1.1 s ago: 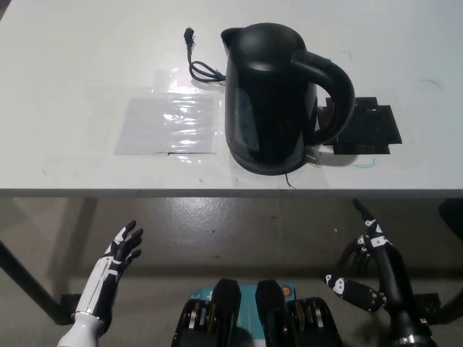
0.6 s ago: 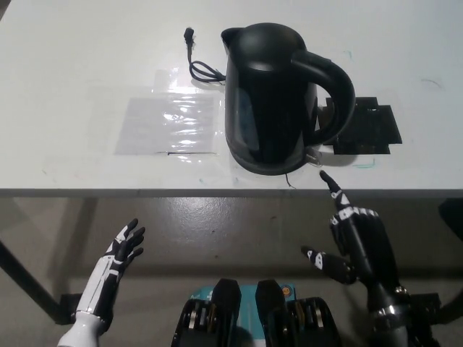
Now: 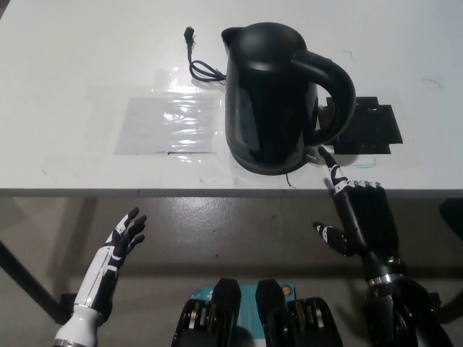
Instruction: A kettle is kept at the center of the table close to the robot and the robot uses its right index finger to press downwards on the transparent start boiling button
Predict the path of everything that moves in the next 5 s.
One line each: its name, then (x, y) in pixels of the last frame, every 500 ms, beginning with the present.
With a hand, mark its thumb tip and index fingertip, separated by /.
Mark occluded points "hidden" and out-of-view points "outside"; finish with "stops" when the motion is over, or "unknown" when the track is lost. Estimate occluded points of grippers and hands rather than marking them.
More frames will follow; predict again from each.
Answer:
left robot hand: (128, 215)/(137, 208) (128, 213)/(137, 207) (128, 211)/(137, 204) (128, 210)/(137, 203) (127, 207)/(137, 200) (127, 205)/(137, 198) (127, 202)/(137, 195) stops
right robot hand: (315, 224)/(320, 148) (318, 225)/(320, 150) (316, 220)/(318, 146) (315, 218)/(316, 146) (315, 218)/(315, 146) (318, 221)/(315, 148) (322, 221)/(320, 149) (323, 219)/(321, 148) (322, 217)/(319, 146) (320, 216)/(317, 145) (318, 215)/(314, 145)

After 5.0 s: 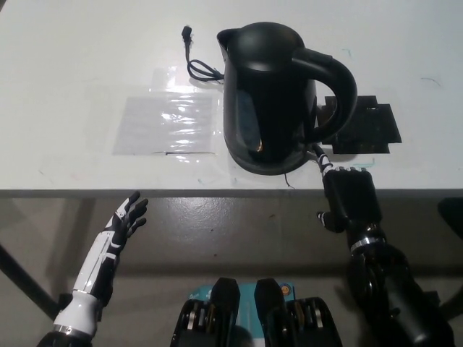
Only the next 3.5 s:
right robot hand: (318, 215)/(314, 145) (318, 218)/(310, 147) (320, 221)/(308, 149) (311, 229)/(308, 150) (317, 248)/(328, 160) (326, 282)/(348, 200) (349, 277)/(384, 195) (358, 273)/(397, 191)

